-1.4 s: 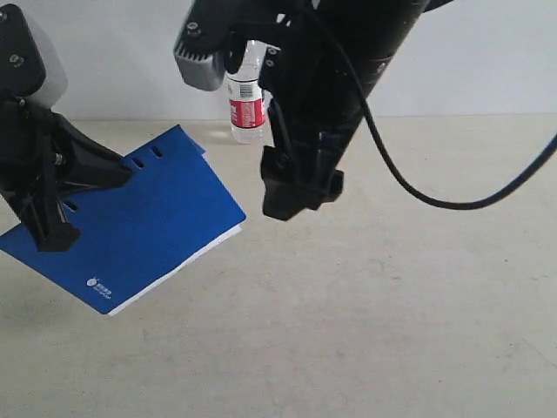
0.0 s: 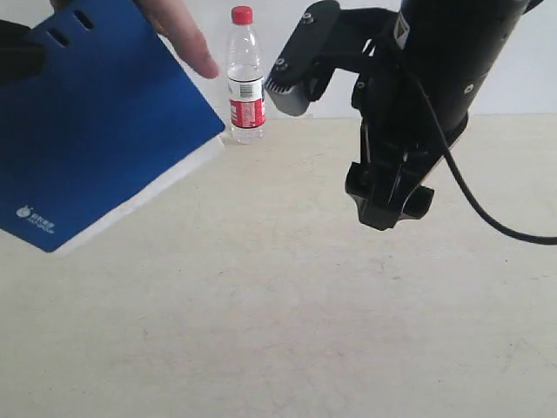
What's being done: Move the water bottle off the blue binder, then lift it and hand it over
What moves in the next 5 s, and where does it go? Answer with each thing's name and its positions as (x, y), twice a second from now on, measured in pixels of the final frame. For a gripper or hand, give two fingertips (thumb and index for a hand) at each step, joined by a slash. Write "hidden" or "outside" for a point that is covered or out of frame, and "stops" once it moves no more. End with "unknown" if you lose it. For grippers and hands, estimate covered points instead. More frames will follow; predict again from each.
blue ring binder: (77, 120) (75, 87) (133, 49) (231, 8) (216, 19) (181, 65) (171, 95) (137, 128) (193, 135) (268, 140) (252, 123)
human hand: (211, 72)/(144, 39) (156, 29)/(134, 27) outside outside outside (167, 15)/(144, 35) (164, 13)/(139, 36) (127, 4)/(97, 35) (178, 41)/(147, 74) (251, 86)/(217, 119) (231, 61)/(190, 101)
robot's left gripper: (26, 37)/(31, 44) (4, 1)/(9, 7) outside/(26, 22) outside stops
robot's right gripper: (369, 220)/(393, 148) (362, 209)/(391, 138) (354, 201)/(386, 133) outside outside (555, 199)/(555, 198) (494, 321)/(495, 320) outside outside outside outside

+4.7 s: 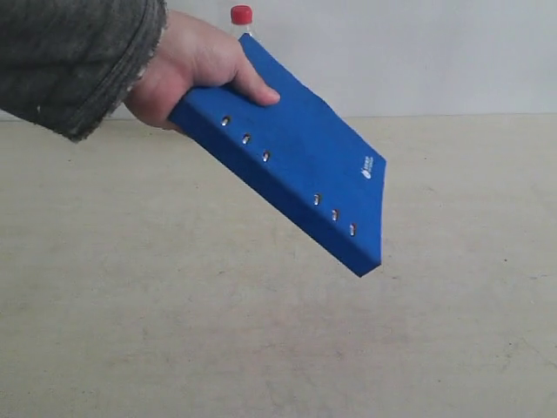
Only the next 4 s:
blue ring binder: (290, 151) (227, 104) (177, 80) (158, 85) hidden hidden hidden hidden (190, 54)
human hand: (276, 98)/(237, 131) (200, 37)/(159, 82) (99, 7)/(89, 70) (16, 18)/(52, 98) outside outside outside outside (122, 0)/(131, 54)

